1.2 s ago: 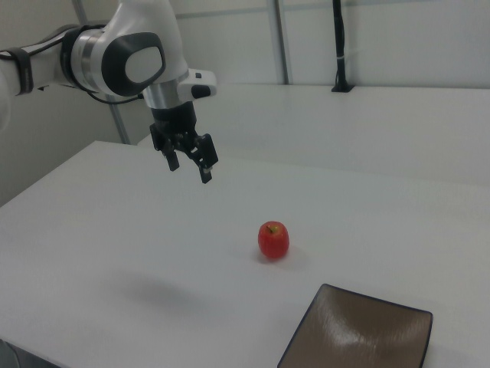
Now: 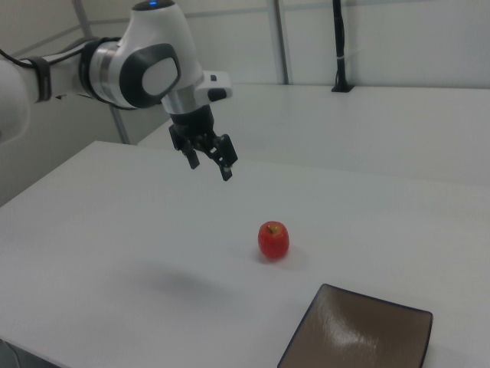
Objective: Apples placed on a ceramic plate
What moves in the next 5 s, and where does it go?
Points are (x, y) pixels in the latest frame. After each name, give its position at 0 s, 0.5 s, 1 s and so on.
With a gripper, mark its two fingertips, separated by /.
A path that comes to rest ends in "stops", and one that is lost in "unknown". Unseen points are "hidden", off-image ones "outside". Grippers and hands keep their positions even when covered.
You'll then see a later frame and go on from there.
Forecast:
red apple: (273, 240) (273, 240) (273, 240) (274, 240) (277, 240) (280, 229) (284, 213) (299, 238) (315, 267) (332, 297) (344, 324)
gripper: (228, 178)/(198, 167) (265, 198)/(233, 194) (284, 218)/(250, 220) (292, 226)/(258, 229) (293, 234)/(262, 239) (289, 235)/(265, 240) (297, 211)/(272, 216) (307, 215)/(279, 219) (340, 247)/(307, 251) (352, 294)/(316, 296) (365, 325)/(327, 325)

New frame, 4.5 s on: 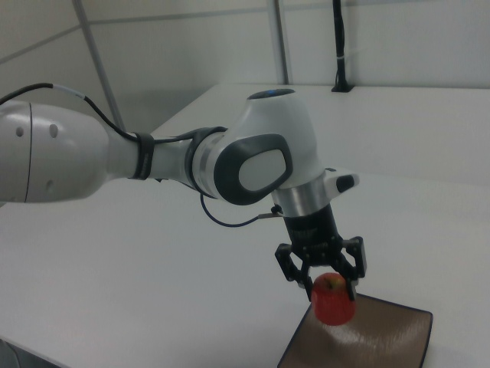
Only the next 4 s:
red apple: (333, 299) (345, 326) (350, 338) (352, 344) stops
gripper: (352, 297)/(316, 299) (366, 327)/(329, 327) (374, 336)/(330, 335) (379, 329)/(328, 328) (355, 268)/(311, 258) (269, 203)/(236, 188) (225, 185)/(193, 174) (212, 184)/(181, 175) (215, 188)/(183, 181)

